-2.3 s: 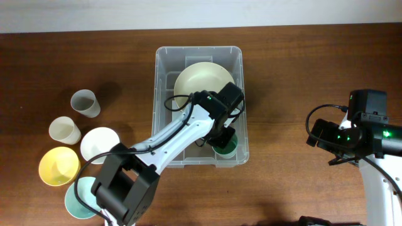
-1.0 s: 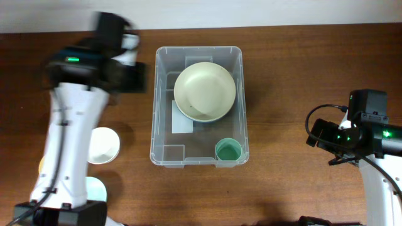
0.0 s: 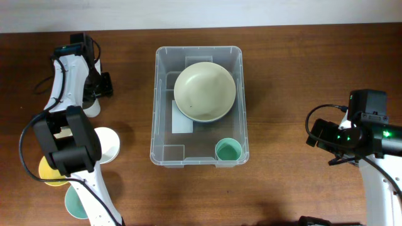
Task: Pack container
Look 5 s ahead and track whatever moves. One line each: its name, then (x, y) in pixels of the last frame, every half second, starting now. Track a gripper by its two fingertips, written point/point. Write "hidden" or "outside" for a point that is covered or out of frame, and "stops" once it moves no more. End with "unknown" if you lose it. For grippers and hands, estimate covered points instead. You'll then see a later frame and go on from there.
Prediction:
gray cup: (85, 104) (89, 103) hidden hidden hidden (230, 146) stops
robot's left gripper: (95, 97)/(108, 94) (100, 98)/(100, 98) (106, 74)/(106, 74) (183, 97)/(183, 97) (234, 136)/(234, 136) (238, 153)/(239, 154) (203, 120)/(217, 128) (63, 103)/(83, 95) (66, 126)/(84, 117) (78, 125)/(78, 125) (81, 90)/(81, 90)

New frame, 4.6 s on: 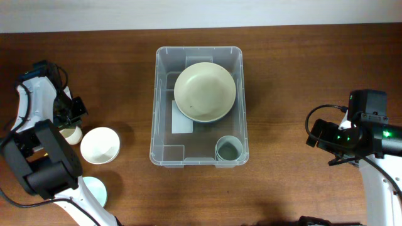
cream cup: (68, 131) hidden hidden (229, 143) (229, 145) stops
robot's left gripper: (78, 125)/(78, 125) (97, 79)/(98, 79) (219, 115)/(220, 115) (238, 147)/(238, 147) (224, 139)/(243, 153) (109, 98)/(138, 96) (91, 139)/(118, 128) (105, 144)/(121, 137) (113, 139)/(113, 139) (150, 90)/(150, 90) (192, 125)/(192, 125)

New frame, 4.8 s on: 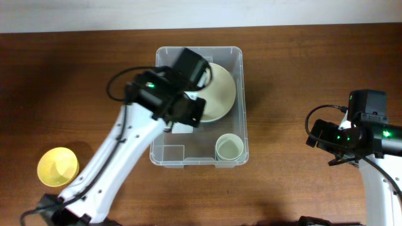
small yellow bowl: (58, 167) (58, 167) (58, 167) (58, 167) (58, 167) (58, 167) (58, 167) (58, 167) (60, 165) (61, 161) (108, 119)
robot's left gripper: (188, 112)/(188, 112) (191, 136)/(191, 136) (184, 141)/(193, 144) (191, 124)/(202, 128) (122, 98)/(144, 97) (43, 151)/(65, 133) (68, 162)/(87, 147) (69, 160)/(85, 147) (74, 157)/(79, 153) (77, 154)/(77, 154) (98, 104)/(98, 104)

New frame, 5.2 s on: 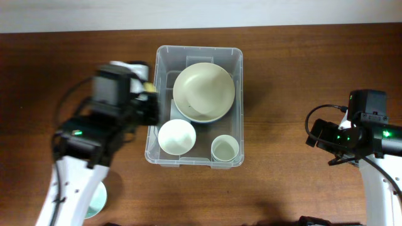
small yellow bowl: (139, 92) (156, 112) (173, 132) (177, 136) (177, 136) (177, 136) (177, 136) (177, 136) (177, 136) hidden hidden
small teal bowl: (86, 197) (86, 197) (86, 197) (86, 197) (86, 197) (86, 197) (85, 189) hidden hidden (177, 136) (177, 136)
robot's left gripper: (151, 99)/(151, 99) (194, 133)/(194, 133) (174, 131)/(185, 133) (76, 149)/(96, 136) (99, 189)/(117, 175) (99, 188)/(107, 182) (102, 176)/(102, 176) (159, 103)/(159, 103) (190, 125)/(190, 125) (163, 113)/(174, 114) (162, 118)/(162, 118)

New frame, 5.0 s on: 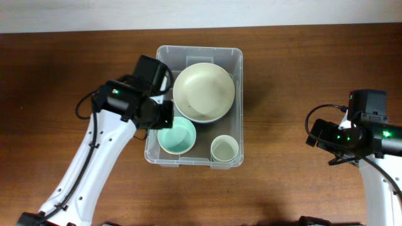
robot's left gripper: (162, 118)/(162, 118) (165, 152)/(165, 152) (168, 161)/(168, 161) (170, 143)/(172, 144) (114, 89)/(145, 83) (92, 75)/(126, 68) (84, 92)/(120, 86) (86, 143)/(123, 136) (88, 150)/(125, 143) stops
robot's right gripper: (312, 137)/(347, 152) (312, 137)/(347, 152) (312, 137)/(347, 152) (309, 134)/(343, 148) (285, 98)/(320, 103) (280, 80)/(312, 83) (294, 97)/(331, 101) (298, 140)/(335, 146) (298, 142)/(334, 147) (293, 143)/(328, 145) (289, 132)/(326, 131)

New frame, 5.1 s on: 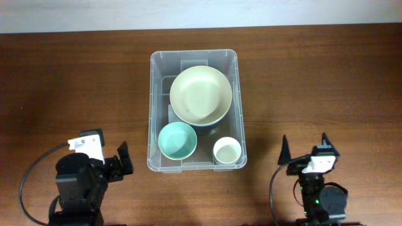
robot's left gripper: (88, 150)/(125, 143) (88, 150)/(125, 143) (88, 150)/(125, 143) (89, 159)/(125, 152) (94, 141)/(131, 140) (101, 142)/(137, 144) (96, 144)/(131, 142) stops

